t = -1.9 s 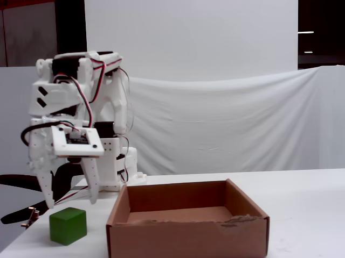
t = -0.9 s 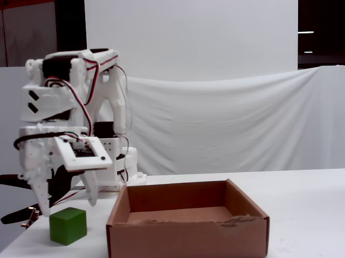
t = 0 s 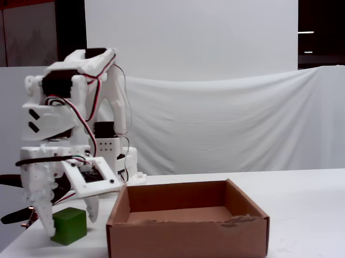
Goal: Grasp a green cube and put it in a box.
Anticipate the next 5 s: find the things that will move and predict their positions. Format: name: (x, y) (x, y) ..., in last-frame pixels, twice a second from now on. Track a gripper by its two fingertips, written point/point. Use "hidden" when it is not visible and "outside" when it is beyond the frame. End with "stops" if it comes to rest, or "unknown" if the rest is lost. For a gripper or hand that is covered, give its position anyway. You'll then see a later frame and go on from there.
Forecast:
green cube: (68, 226) (68, 226) (66, 228) (79, 183) (122, 175) (148, 188) (151, 198) (151, 201) (153, 208) (153, 211) (153, 211)
gripper: (51, 236)/(93, 222) (52, 236)/(88, 225) (51, 237)/(84, 227) (65, 187)/(98, 179) (110, 179)/(138, 170) (137, 193)/(161, 182) (143, 205)/(164, 192) (143, 208)/(164, 195) (143, 211)/(164, 198) (131, 202)/(158, 193) (82, 184)/(113, 184)

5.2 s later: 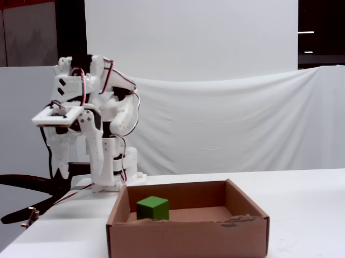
gripper: (66, 178)/(98, 181) (71, 195)/(98, 196) (72, 198)/(96, 198) stops

